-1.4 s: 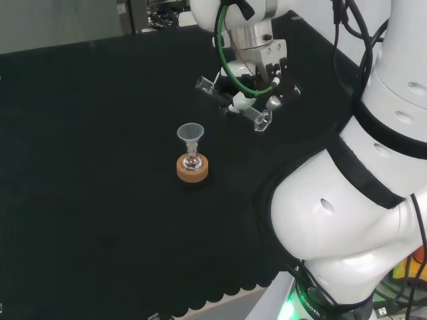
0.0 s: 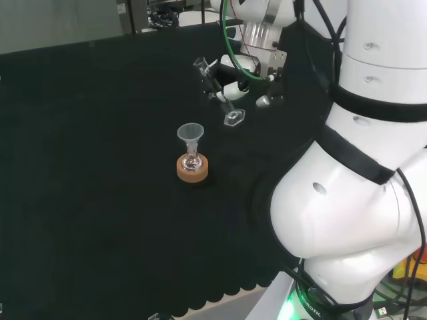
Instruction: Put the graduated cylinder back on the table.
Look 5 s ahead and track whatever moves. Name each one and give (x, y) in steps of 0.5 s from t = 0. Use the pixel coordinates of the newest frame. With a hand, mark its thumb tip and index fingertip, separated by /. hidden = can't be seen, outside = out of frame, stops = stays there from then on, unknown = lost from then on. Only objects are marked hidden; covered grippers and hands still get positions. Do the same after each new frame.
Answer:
clear graduated cylinder: (218, 91) (213, 90) (210, 90) stops
five-fingered robot hand: (210, 96)/(205, 78) (207, 95)/(202, 78) (204, 95)/(200, 78) (203, 95)/(199, 79) (203, 97)/(200, 80) (203, 98)/(201, 81) (204, 99)/(199, 82) (205, 99)/(198, 79) (209, 94)/(203, 70) (216, 84)/(212, 56) (223, 73)/(222, 41)

